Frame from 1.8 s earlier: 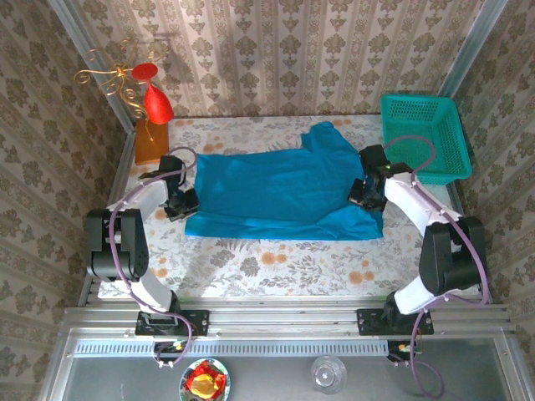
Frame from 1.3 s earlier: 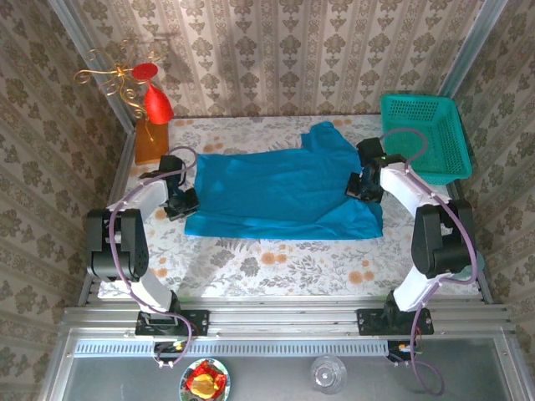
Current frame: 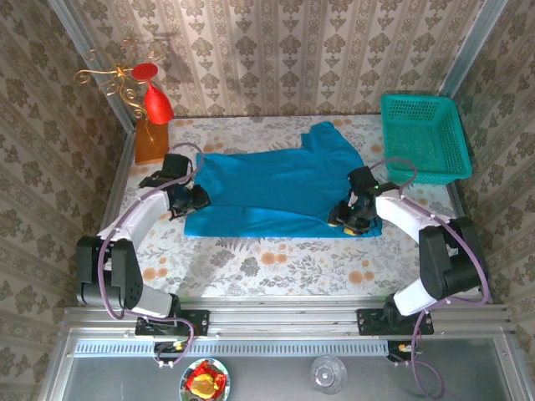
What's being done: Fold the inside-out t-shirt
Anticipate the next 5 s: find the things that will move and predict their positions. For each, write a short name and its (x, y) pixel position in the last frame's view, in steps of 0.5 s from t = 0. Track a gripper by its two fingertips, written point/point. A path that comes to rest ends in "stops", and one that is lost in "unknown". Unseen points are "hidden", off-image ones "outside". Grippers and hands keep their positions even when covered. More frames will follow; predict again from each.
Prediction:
robot's left gripper: (199, 205)/(206, 203) (207, 219)/(214, 216) (215, 217)/(220, 215) (226, 221)/(230, 220) (210, 227)/(214, 225) (201, 226)/(205, 225) (191, 235)/(193, 234) (191, 242)/(194, 240) (219, 224)/(221, 223) (221, 219)/(222, 218) (212, 216)/(215, 216)
robot's right gripper: (332, 223)/(345, 229) (326, 224)/(333, 228) (319, 184)/(327, 188) (334, 202)/(347, 207) (358, 219)/(374, 227) (359, 215)/(376, 224) (357, 225)/(374, 239) (365, 229)/(382, 242) (315, 213)/(331, 221) (296, 210)/(311, 218) (303, 207)/(319, 214)

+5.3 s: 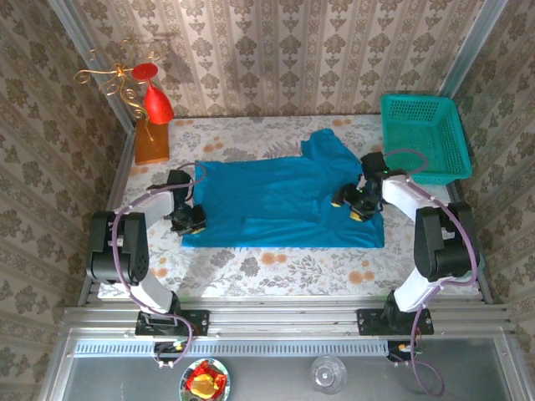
blue t-shirt: (286, 199) (285, 209) (285, 216) stops
robot's left gripper: (200, 229)/(202, 228) (195, 242)/(197, 240) (187, 226)/(190, 225) (186, 192)/(194, 189) (185, 185)/(192, 183) (189, 183)/(196, 182) (191, 177)/(197, 176) (190, 181)/(197, 180) stops
robot's right gripper: (334, 205)/(350, 215) (348, 228)/(364, 239) (350, 223)/(365, 235) (347, 206)/(362, 217) stops

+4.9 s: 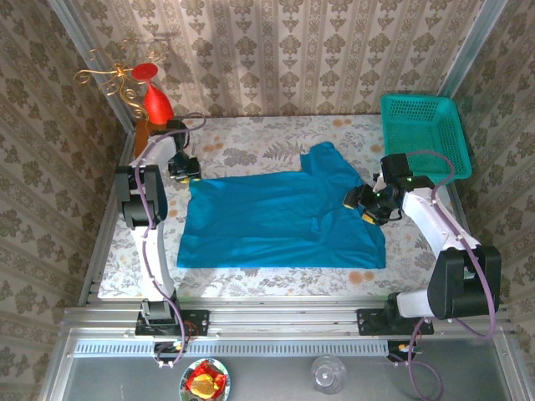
robot's left gripper: (189, 180)/(197, 179) (189, 182)/(196, 181) (193, 181)/(194, 181) (197, 181)/(198, 181) (198, 182)/(199, 182) (198, 176)/(198, 176) (195, 164)/(195, 164) (190, 177)/(190, 177) (190, 198)/(190, 198) (189, 223)/(195, 220) (206, 202)/(212, 201)
robot's right gripper: (347, 205)/(362, 216) (347, 205)/(362, 216) (348, 192)/(363, 199) (340, 152)/(348, 153) (336, 152)/(341, 152) (343, 148)/(343, 148) (350, 133)/(351, 133) (362, 160)/(362, 160) (368, 198)/(368, 198) (365, 221)/(373, 224) (338, 197)/(350, 199)

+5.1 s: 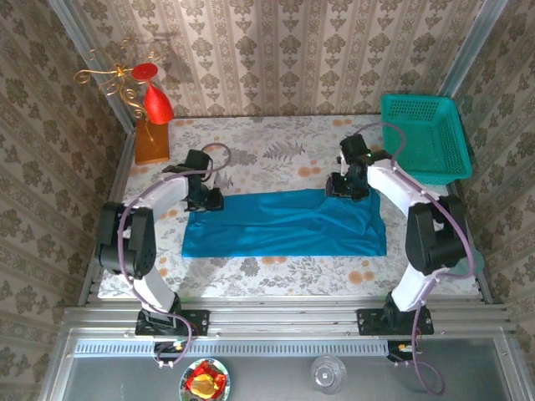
robot's left gripper: (214, 208)/(219, 207) (204, 217)/(210, 216) (207, 206)/(213, 205) (230, 193)/(236, 192) (293, 219)/(299, 220) (311, 238)/(319, 239) (316, 242)/(323, 243) (316, 231)/(318, 231) (276, 208)/(281, 207) (216, 208)/(219, 207) (205, 217)/(208, 216)
robot's right gripper: (332, 194)/(344, 195) (326, 194)/(336, 194) (336, 215)/(336, 215) (336, 226)/(350, 230) (356, 248)/(366, 251) (357, 245)/(371, 252) (360, 246)/(364, 250) (360, 241)/(368, 247) (366, 205)/(376, 210) (367, 192)/(373, 194) (371, 190)/(373, 190)

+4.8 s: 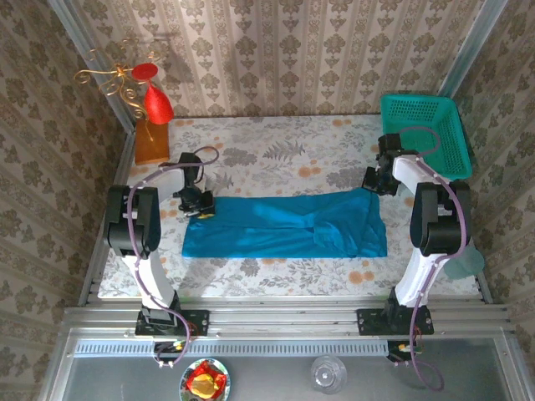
blue t-shirt: (288, 226) (277, 225) (273, 225) (275, 224) (276, 224) (276, 224) (277, 224) (276, 224) (276, 223) (280, 222) (282, 222)
robot's left gripper: (208, 216)/(211, 215) (196, 216)/(199, 216) (192, 217)/(195, 216) (191, 217)/(194, 216) (183, 199)/(189, 197) (183, 201)/(189, 200) (183, 203)/(183, 203) (177, 196)/(181, 195) (177, 208)/(184, 207) (184, 225)/(191, 223) (186, 224)/(186, 224)
robot's right gripper: (372, 190)/(372, 190) (361, 185)/(367, 187) (352, 198)/(357, 199) (365, 194)/(366, 194) (338, 189)/(347, 190) (320, 216)/(329, 218) (336, 216)/(346, 217) (354, 214)/(364, 215) (326, 216)/(337, 217) (335, 230)/(350, 234) (336, 229)/(351, 234)

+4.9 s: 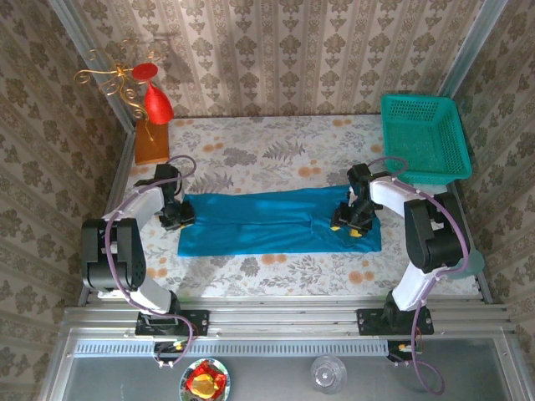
blue t-shirt: (282, 222) (282, 222) (282, 222) (283, 222) (283, 222) (283, 222) (283, 222) (283, 222) (282, 222) (280, 222) (295, 221)
robot's left gripper: (186, 225)/(190, 223) (181, 229)/(181, 229) (177, 216)/(182, 215) (185, 214)/(191, 214) (186, 214)/(193, 213) (186, 213)/(193, 212) (186, 213)/(193, 212) (186, 213)/(193, 212) (186, 213)/(193, 212) (186, 213)/(193, 213) (187, 220)/(192, 219)
robot's right gripper: (336, 229)/(351, 234) (336, 229)/(351, 234) (351, 210)/(368, 212) (361, 215)/(381, 216) (361, 215)/(377, 217) (366, 216)/(370, 216) (363, 212)/(374, 215) (359, 216)/(374, 219) (357, 218)/(366, 219) (359, 218)/(360, 218) (374, 214)/(374, 214)

